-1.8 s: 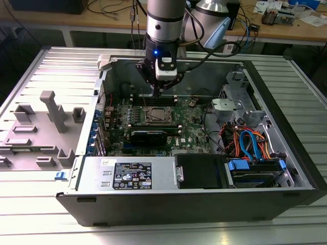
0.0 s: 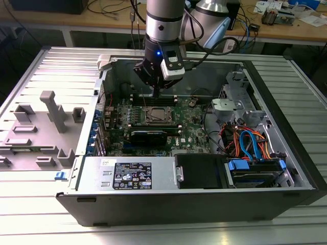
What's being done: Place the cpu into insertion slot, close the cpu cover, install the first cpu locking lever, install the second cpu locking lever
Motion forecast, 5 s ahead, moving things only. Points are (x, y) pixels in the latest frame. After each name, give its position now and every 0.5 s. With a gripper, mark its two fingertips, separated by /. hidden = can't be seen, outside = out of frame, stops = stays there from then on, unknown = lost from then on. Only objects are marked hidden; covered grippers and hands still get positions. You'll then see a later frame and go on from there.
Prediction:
gripper: (156, 96)/(156, 96) (156, 96)/(156, 96) (157, 97)/(157, 97) (158, 97)/(158, 97) (158, 97)/(158, 97) (156, 97)/(156, 97) (151, 97)/(151, 97) (148, 97)/(148, 97) stops

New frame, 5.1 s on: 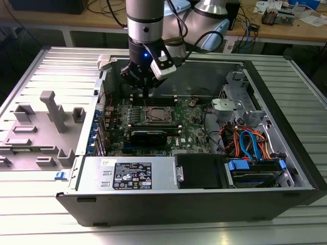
gripper: (146, 97)/(146, 97) (142, 97)/(142, 97) (141, 97)/(141, 97) (141, 97)/(141, 97) (141, 97)/(141, 97) (139, 97)/(139, 97) (138, 97)/(138, 97) stops

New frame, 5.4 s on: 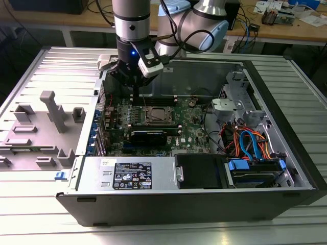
metal CPU locking lever: (144, 99) (144, 99) (144, 99) (144, 99) (144, 98) (148, 99) (155, 102) stops
gripper: (136, 95)/(136, 95) (136, 94)/(136, 94) (137, 94)/(136, 94) (137, 93)/(137, 93) (140, 93)/(139, 93) (143, 93)/(143, 93) (151, 93)/(151, 93) stops

